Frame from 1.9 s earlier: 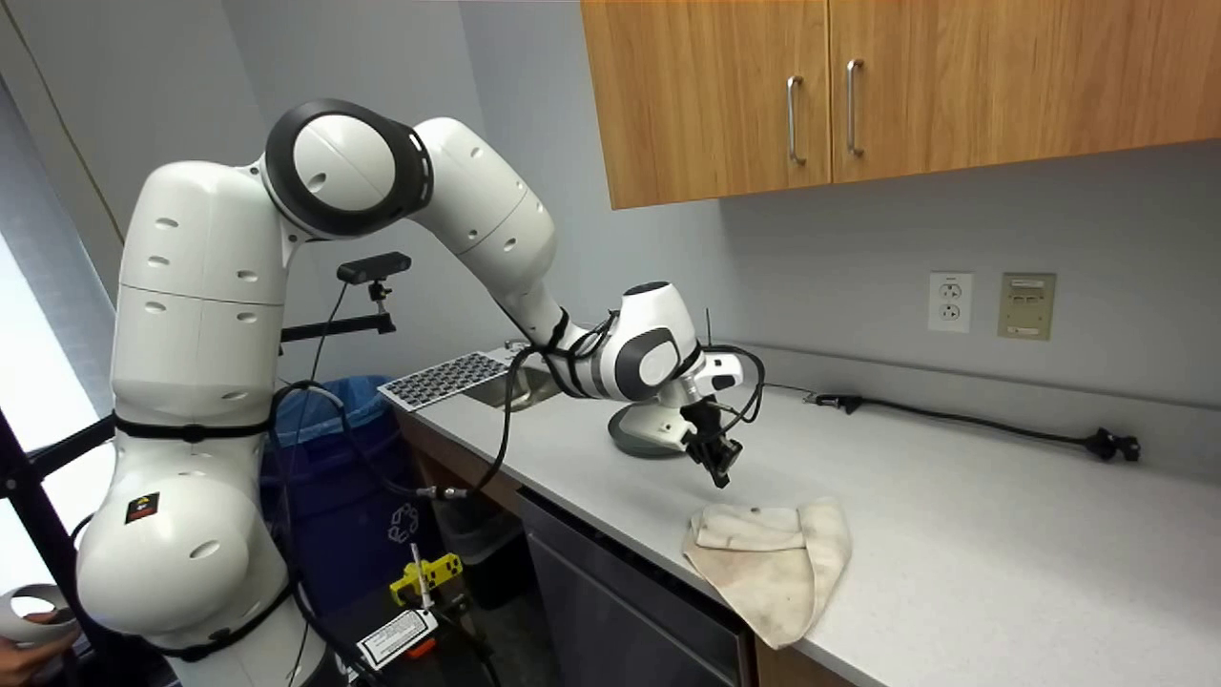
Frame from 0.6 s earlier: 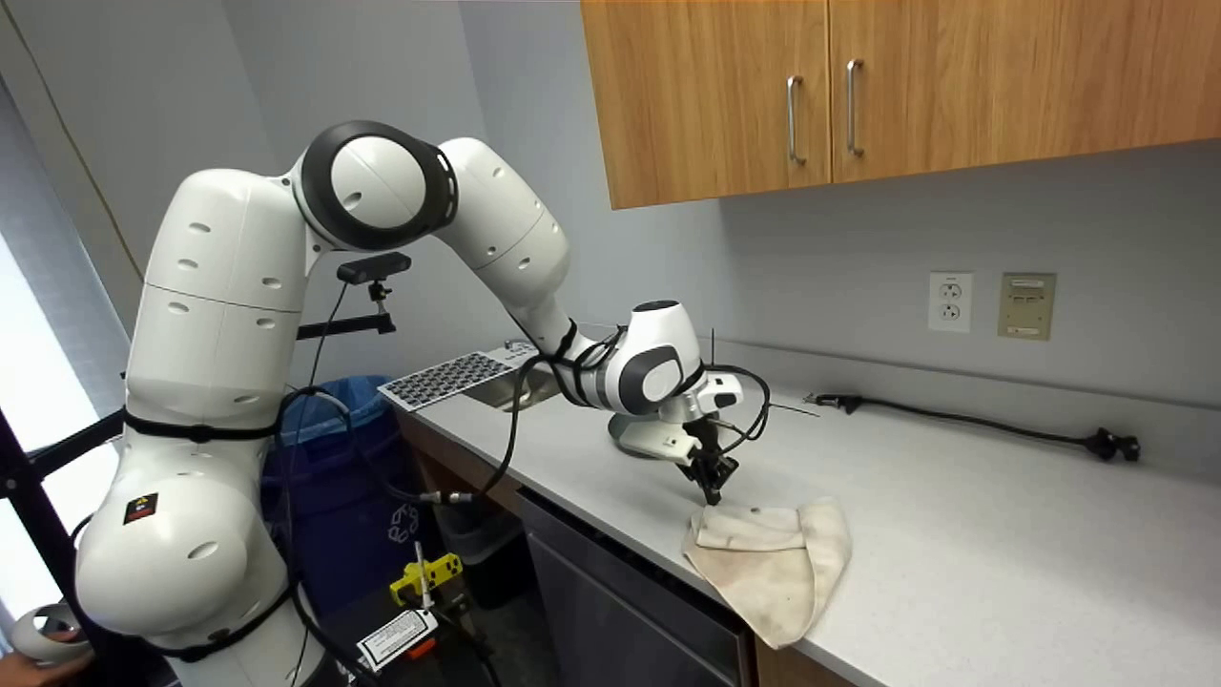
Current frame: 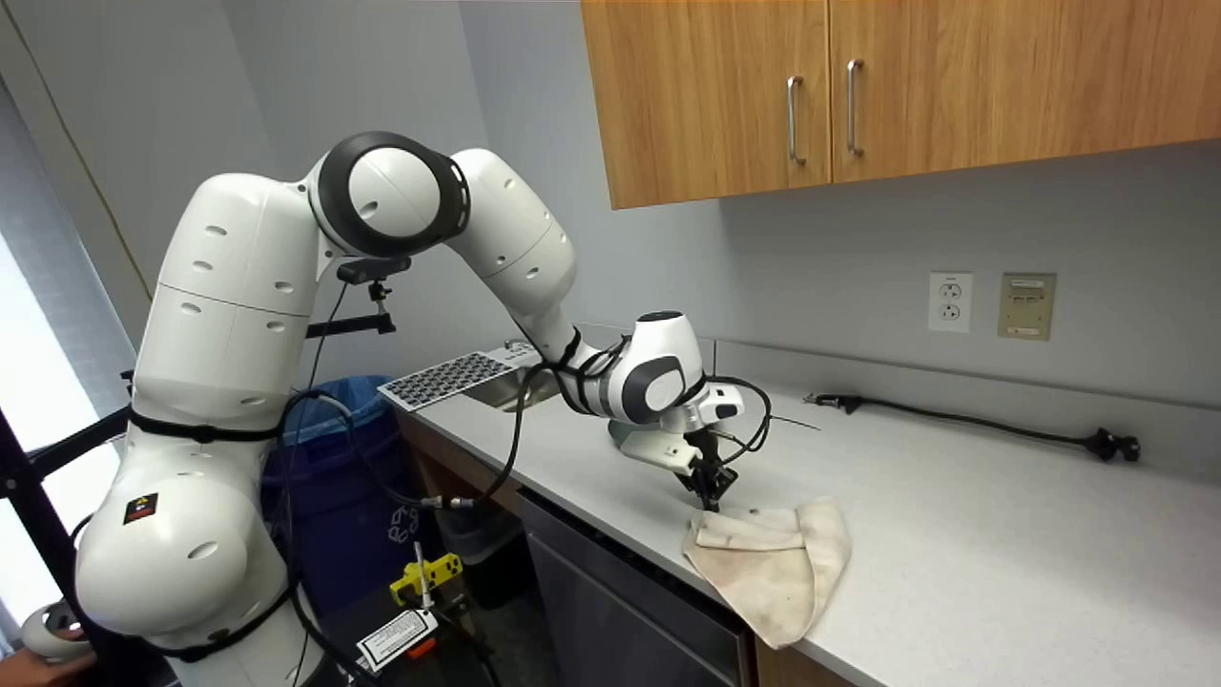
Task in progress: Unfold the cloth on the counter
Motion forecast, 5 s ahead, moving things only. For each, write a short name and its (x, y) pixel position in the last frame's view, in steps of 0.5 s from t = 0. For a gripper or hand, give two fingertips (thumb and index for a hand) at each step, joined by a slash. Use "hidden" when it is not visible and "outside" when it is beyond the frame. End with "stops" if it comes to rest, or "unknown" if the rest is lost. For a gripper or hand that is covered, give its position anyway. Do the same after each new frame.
stained beige cloth: (773, 563) (773, 563) (773, 563) (773, 563) (773, 563) (772, 563) (769, 560) (766, 557) (765, 550) (768, 539) (771, 532)
white VR controller: (53, 630) hidden (52, 605) (41, 605) (31, 630) (38, 641) hidden hidden hidden hidden hidden
human hand: (53, 635)/(88, 649) (66, 631)/(98, 644) (48, 620)/(84, 635) (34, 615)/(76, 636) (31, 628)/(70, 649) (38, 643)/(78, 660) outside outside outside (67, 668)/(105, 676) (71, 653)/(111, 662)
gripper: (713, 512)/(712, 512) (718, 489)/(718, 489) (728, 469)/(728, 469) (725, 486)/(724, 486) (725, 496)/(725, 496) (715, 515)/(714, 515) (713, 512)/(713, 512) (719, 493)/(718, 493) (738, 479)/(738, 478) (765, 465)/(764, 465) (793, 456)/(792, 456)

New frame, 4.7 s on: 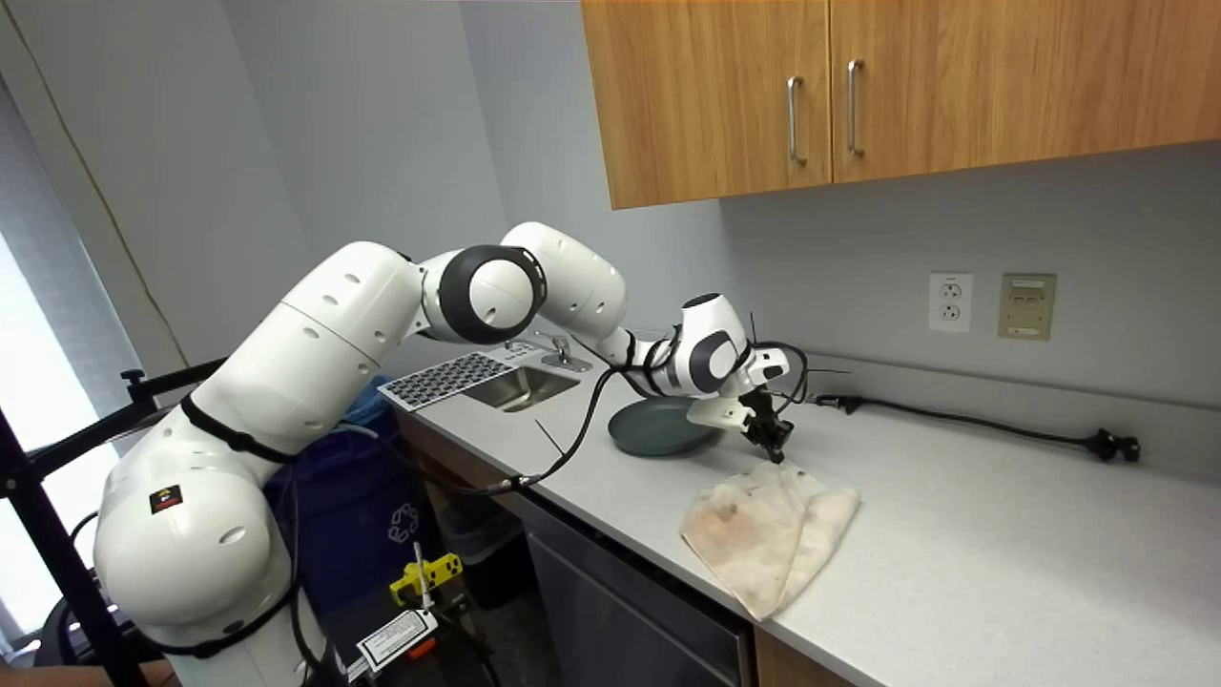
human hand: (67, 668)/(105, 676) (74, 639)/(116, 651) (80, 617)/(125, 632) (76, 634)/(118, 646) (72, 651)/(111, 660) (69, 664)/(105, 672) outside (67, 677)/(101, 683) (57, 665)/(94, 678) stops
gripper: (779, 460)/(779, 460) (797, 454)/(797, 454) (810, 455)/(789, 453) (809, 440)/(766, 437) (805, 479)/(758, 476) (838, 494)/(787, 498) (851, 503)/(800, 513) (852, 504)/(802, 516) (858, 500)/(807, 512) (855, 491)/(803, 499) (864, 488)/(810, 496)

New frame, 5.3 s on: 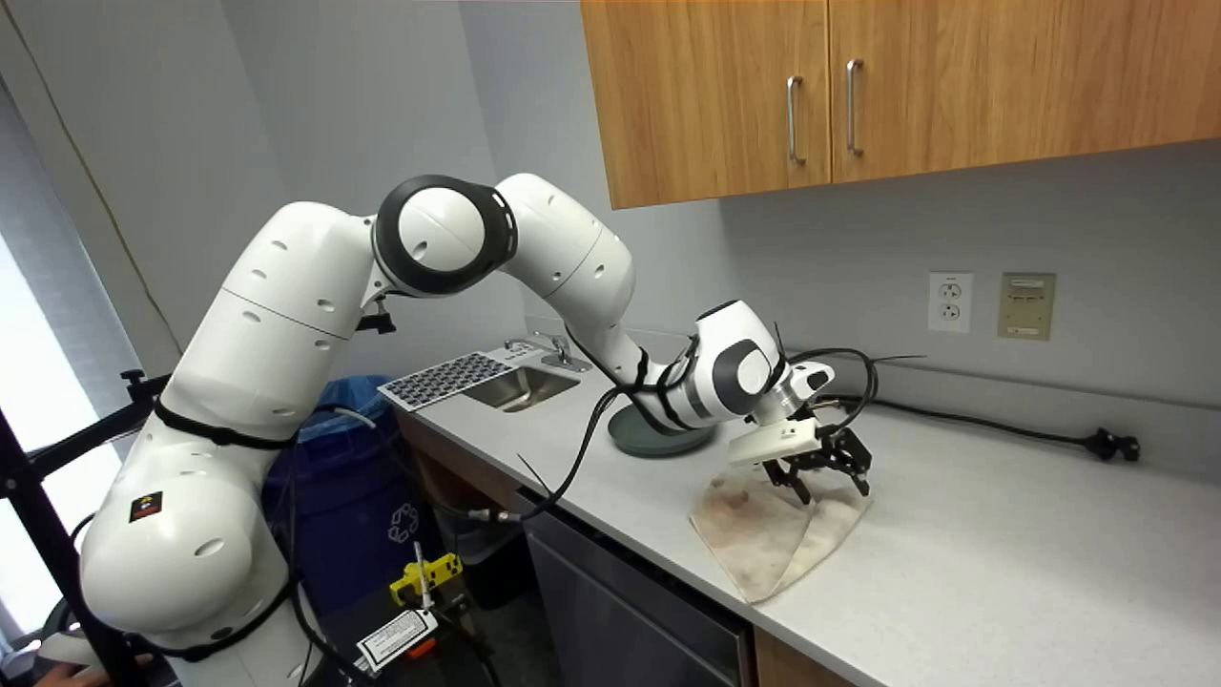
white VR controller: (59, 649) (79, 640) (80, 637) (80, 634) (80, 631) (76, 630) (68, 618) (8, 532) hidden (15, 541) (14, 558)
human hand: (53, 664)/(94, 676) (75, 659)/(110, 674) (80, 655)/(116, 670) (85, 651)/(122, 667) (88, 649)/(126, 664) (86, 647)/(124, 662) (78, 634)/(114, 649) (18, 540)/(39, 558) (10, 528)/(33, 537) (33, 549)/(87, 533) (36, 563)/(75, 560)
gripper: (863, 491)/(810, 500) (871, 490)/(817, 503) (868, 477)/(816, 490) (870, 468)/(819, 482) (874, 467)/(823, 480) (875, 467)/(824, 479) (875, 467)/(824, 479) (875, 468)/(824, 479) (875, 472)/(824, 483) (879, 487)/(829, 499) (920, 481)/(871, 500)

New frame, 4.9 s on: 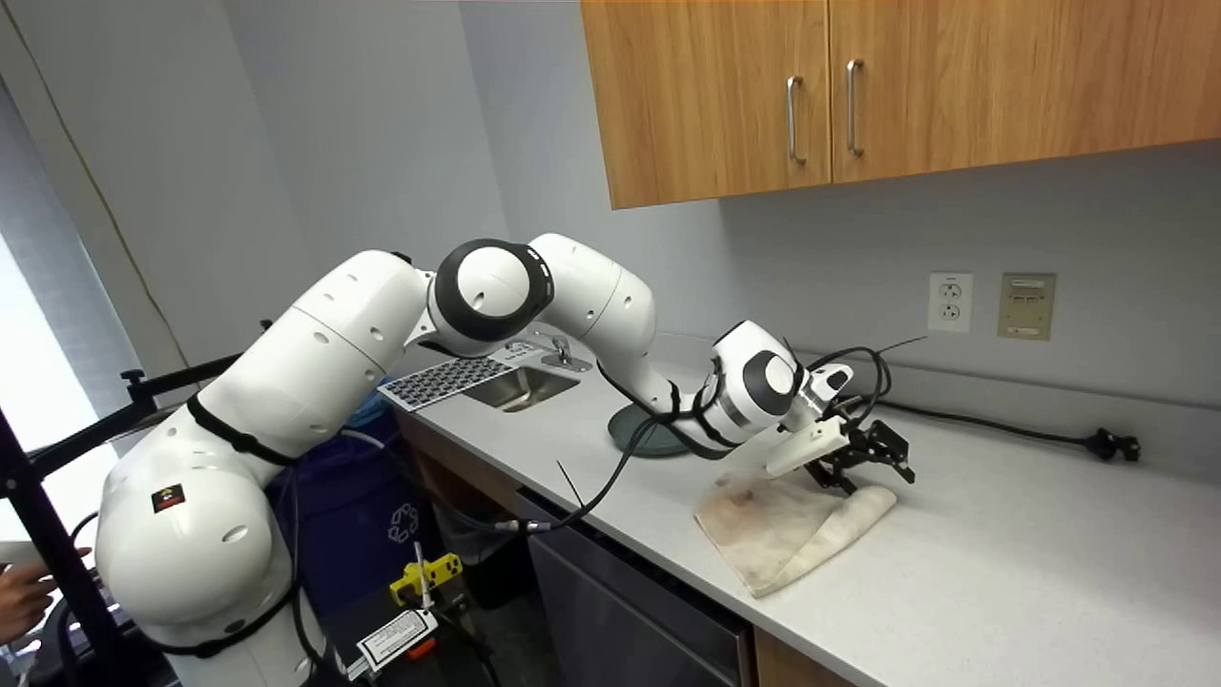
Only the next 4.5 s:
human hand: (38, 563)/(86, 552) (31, 563)/(48, 582) outside outside outside outside outside outside outside outside
gripper: (909, 479)/(861, 497) (935, 483)/(887, 504) (935, 484)/(888, 504) (951, 472)/(902, 492) (994, 447)/(937, 470) (926, 428)/(867, 438) (861, 420)/(805, 417) (818, 434)/(766, 424) (819, 435)/(766, 424) unknown

